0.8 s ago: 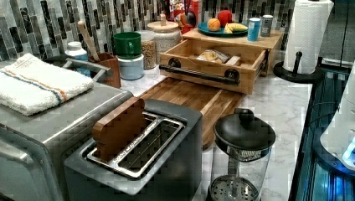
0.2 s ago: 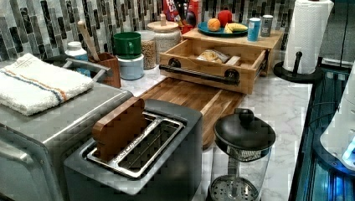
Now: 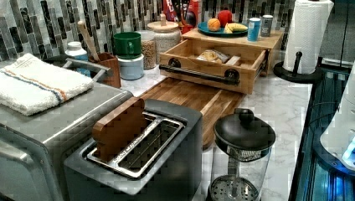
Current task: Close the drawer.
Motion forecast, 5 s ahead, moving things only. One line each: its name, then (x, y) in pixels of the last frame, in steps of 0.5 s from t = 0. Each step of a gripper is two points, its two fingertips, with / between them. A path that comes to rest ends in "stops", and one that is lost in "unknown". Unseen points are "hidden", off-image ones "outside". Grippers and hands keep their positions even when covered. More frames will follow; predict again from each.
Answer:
wooden drawer with black handle: (212, 66) (212, 66) (212, 66) (212, 66) (212, 66) (212, 66) (212, 66) (215, 64) (219, 60) (225, 55) (228, 51)
black robot gripper: (171, 13)/(185, 18) (164, 26)/(188, 20) (149, 36)/(175, 30) (156, 58)/(167, 54) (165, 76)/(168, 72) (179, 86)/(181, 83) (192, 95)/(195, 93) (190, 82)/(192, 80) (195, 76)/(197, 74) (204, 70)/(206, 68) (209, 64)/(211, 63)

